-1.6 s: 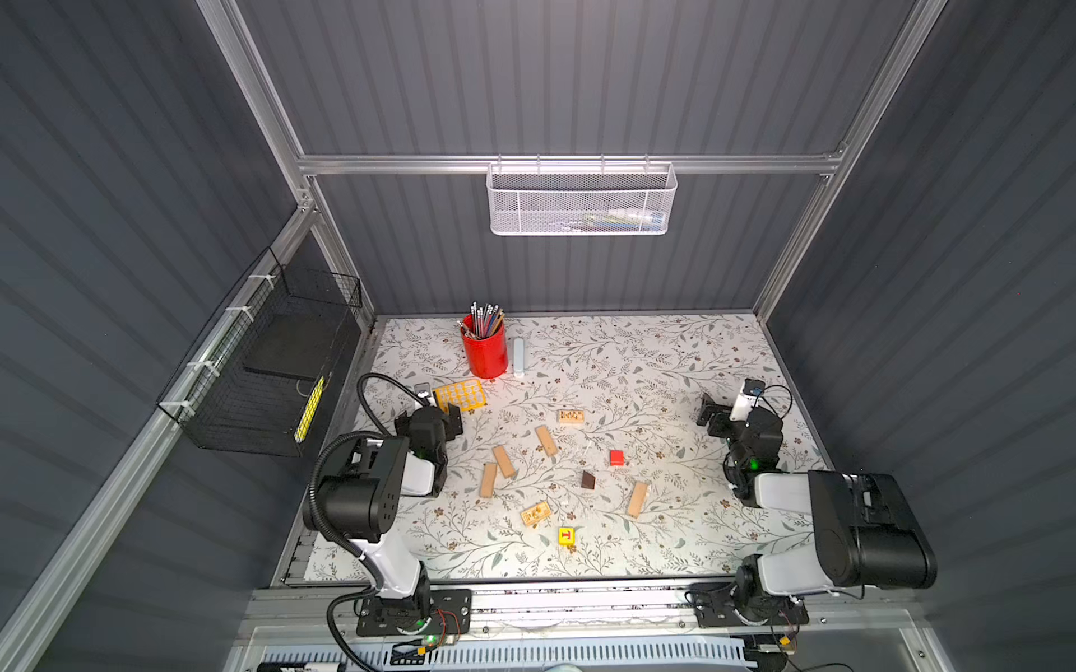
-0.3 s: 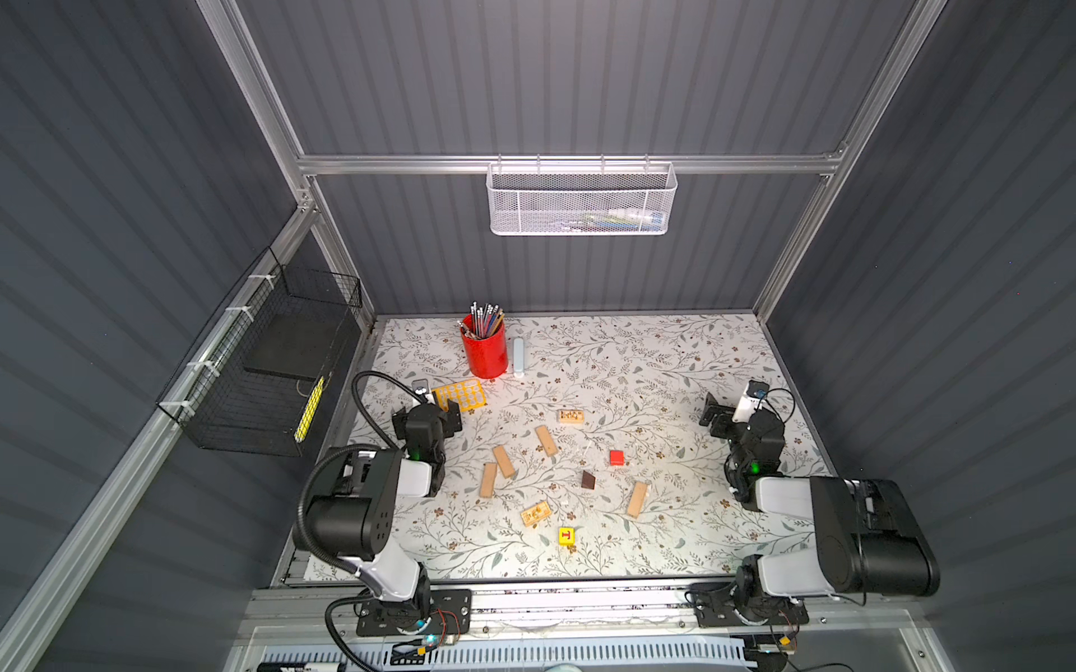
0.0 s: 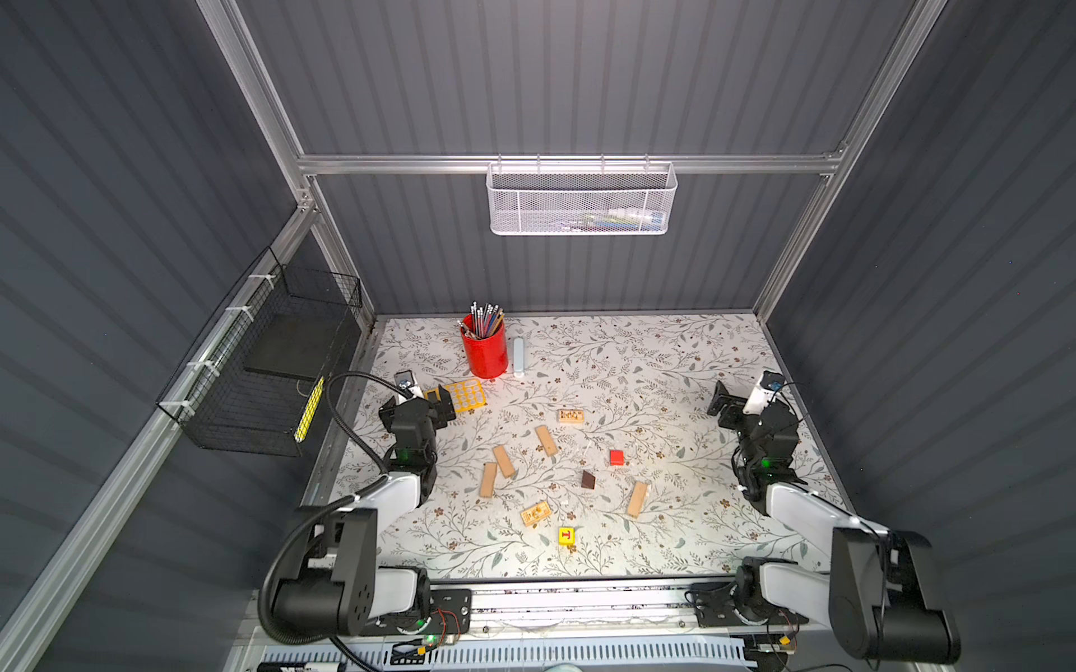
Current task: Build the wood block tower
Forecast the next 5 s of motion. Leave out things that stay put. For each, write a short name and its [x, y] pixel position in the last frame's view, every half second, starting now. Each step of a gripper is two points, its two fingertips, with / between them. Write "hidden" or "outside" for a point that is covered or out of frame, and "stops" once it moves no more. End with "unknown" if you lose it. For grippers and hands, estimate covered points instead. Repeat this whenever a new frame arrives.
plain wooden plank block: [546, 440] [546, 440] [546, 440] [546, 440] [546, 440] [546, 440] [550, 443] [567, 458] stops
robot's left gripper: [395, 398]/[438, 387] [401, 405]/[436, 380] [462, 417]/[498, 397] [482, 443]/[520, 426] [476, 454]/[514, 434] [470, 461]/[509, 441] [469, 462]/[508, 442] [474, 462]/[511, 442] [478, 462]/[511, 444] [484, 457]/[515, 442] [496, 463]/[524, 452]
robot's right gripper: [718, 384]/[760, 392] [717, 383]/[751, 404] [654, 398]/[691, 409] [579, 439]/[615, 436] [543, 447]/[568, 440] [537, 442]/[554, 437] [542, 443]/[551, 440] [564, 458]/[573, 456] [563, 458]/[573, 457] [557, 452]/[576, 451] [569, 446]/[594, 443]

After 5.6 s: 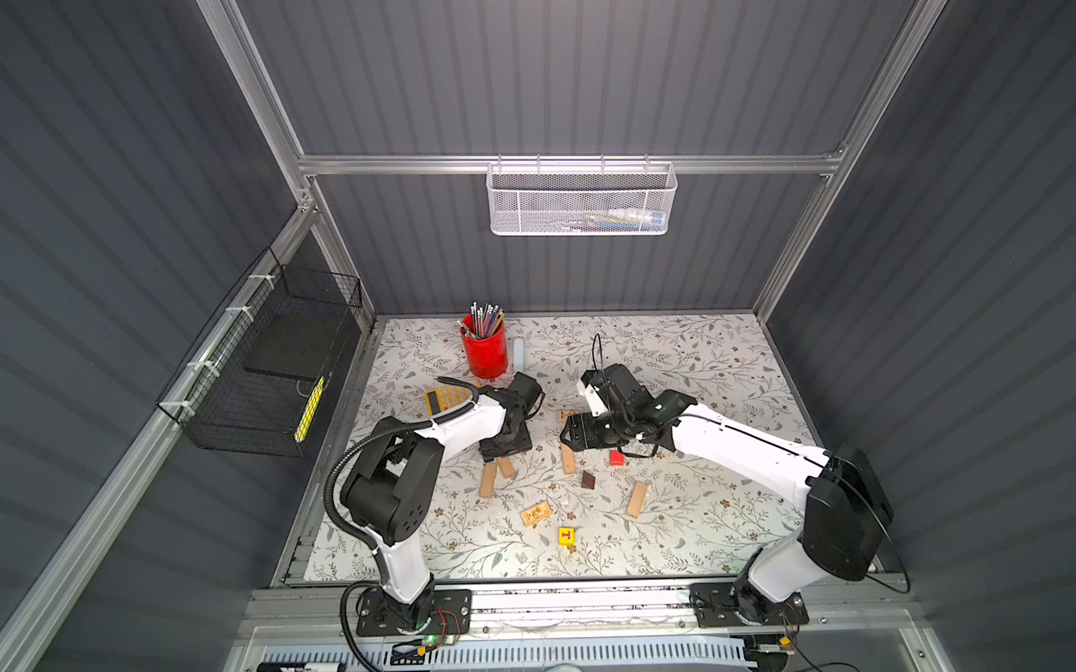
plain wooden plank block: [504, 460] [509, 461] [518, 462] [540, 457] [552, 455] stops
robot's left gripper: [493, 454]/[518, 446] [499, 454]/[517, 447] [513, 454]/[525, 450] [537, 443]/[547, 440] [551, 446]/[561, 445] [549, 442]/[563, 441] [544, 458]/[553, 456] [549, 452]/[556, 450] stops
robot's right gripper: [562, 438]/[588, 436] [563, 440]/[591, 437] [568, 443]/[595, 443] [577, 439]/[604, 443] [578, 438]/[606, 443] [581, 442]/[603, 447] [574, 453]/[586, 457] [571, 457]/[578, 459] stops

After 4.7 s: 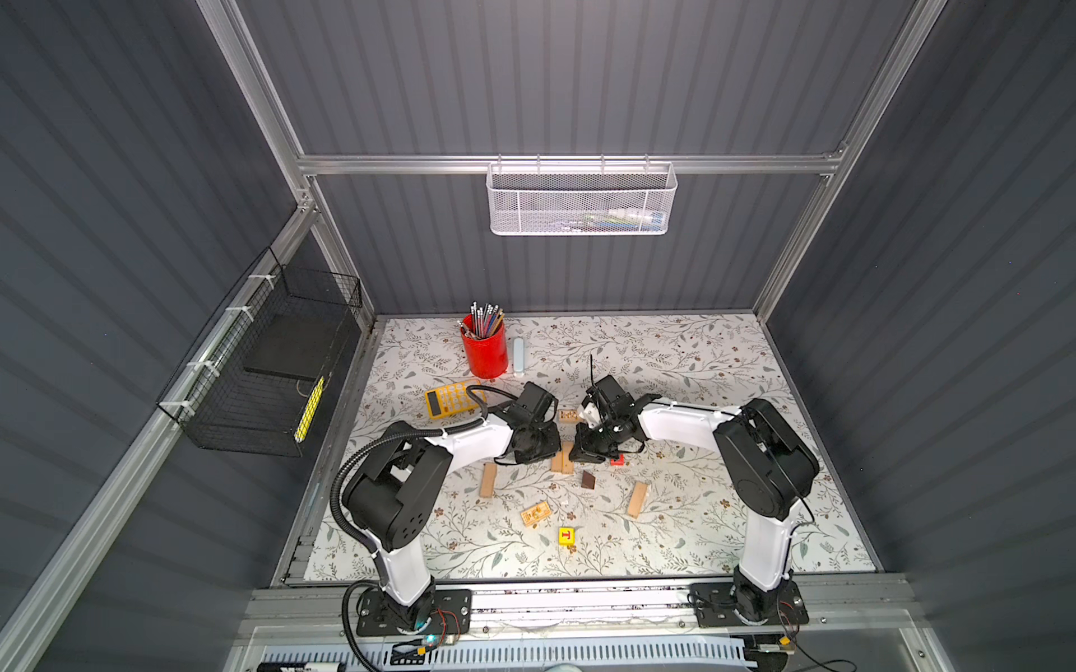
robot's left gripper: [552, 452]/[557, 451] [552, 455]/[557, 454] [551, 459]/[556, 458] [551, 465]/[557, 464] [544, 467]/[551, 465] [524, 462]/[532, 460] [515, 466]/[523, 463] [512, 467]/[521, 464] [512, 467]/[521, 464] [511, 467]/[520, 464] [480, 475]/[504, 468]

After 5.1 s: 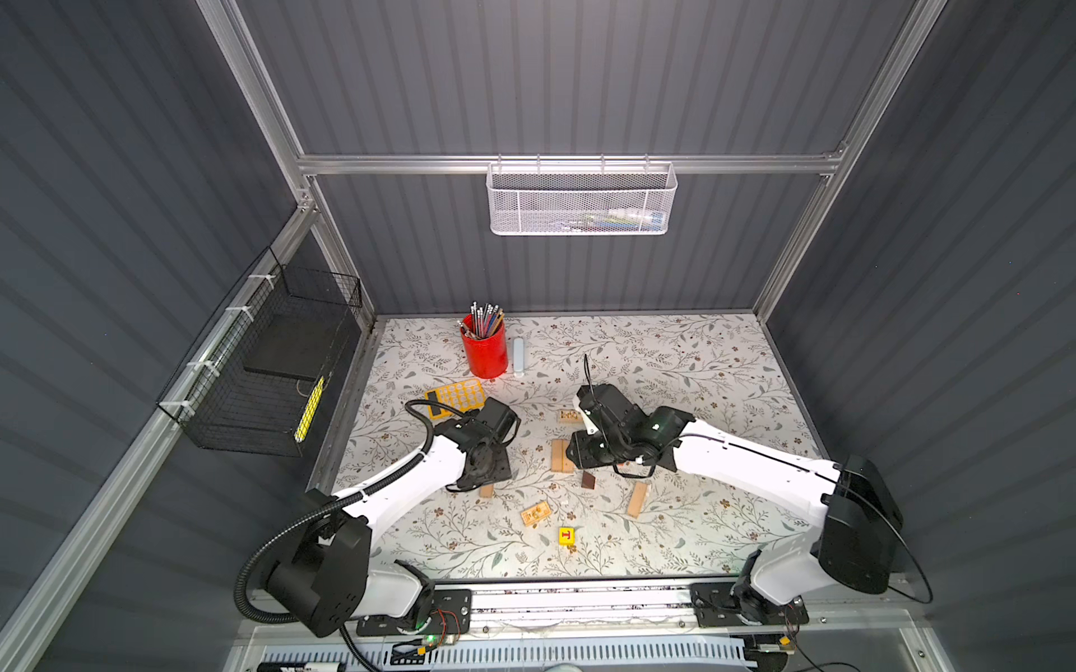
plain wooden plank block: [488, 480] [488, 480] [488, 479] [489, 470] hidden [557, 450] stops
robot's left gripper: [477, 478]/[502, 471] [480, 485]/[499, 482] [484, 486]/[494, 484] [492, 473]/[502, 471] [535, 451]/[546, 450] [553, 455]/[564, 455] stops
robot's right gripper: [567, 454]/[579, 452] [573, 459]/[589, 457] [574, 456]/[589, 455] [588, 449]/[603, 450] [602, 447]/[617, 450] stops

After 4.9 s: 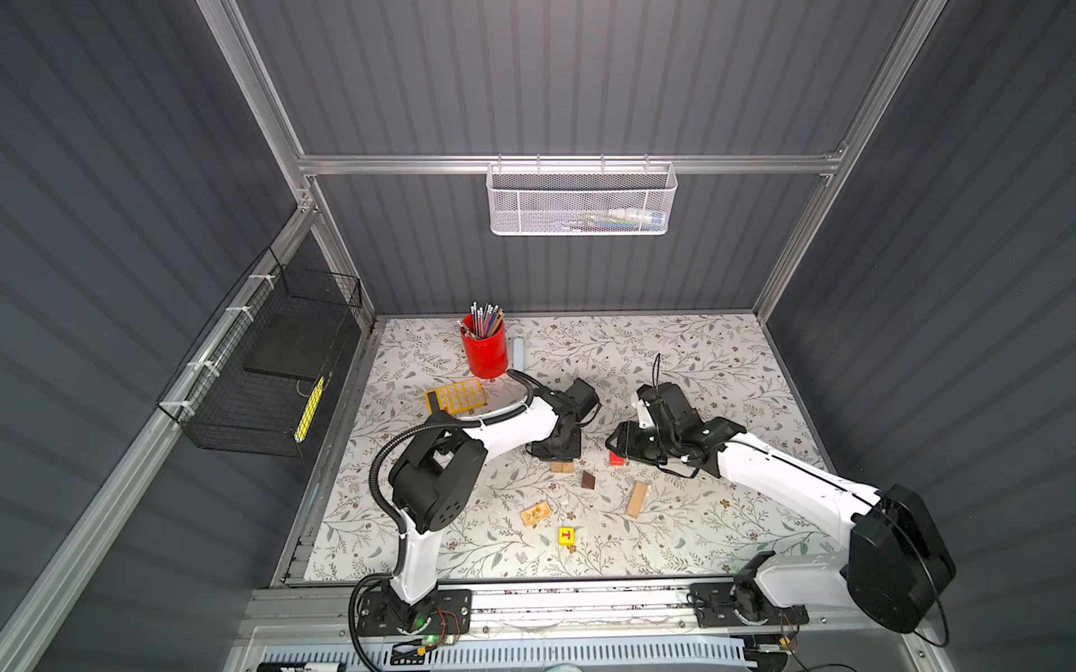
plain wooden plank block: [637, 499] [637, 499] [637, 499] [637, 499] [637, 499] [637, 499] [636, 492] [627, 475] [601, 458] [582, 448] [576, 451]
robot's left gripper: [553, 457]/[564, 457] [551, 456]/[567, 456] [547, 442]/[569, 441] [534, 441]/[568, 441] [526, 440]/[568, 439] [520, 441]/[564, 439] [518, 446]/[561, 442] [518, 441]/[555, 435] [518, 438]/[544, 430] [526, 449]/[544, 443] [531, 452]/[545, 447]
robot's right gripper: [607, 443]/[624, 448] [607, 443]/[624, 448] [614, 445]/[636, 451] [630, 480]/[664, 492] [624, 493]/[652, 506] [627, 497]/[646, 506] [629, 499]/[639, 503] [619, 467]/[629, 469] [592, 444]/[601, 444] [571, 451]/[581, 451] [569, 451]/[578, 452]

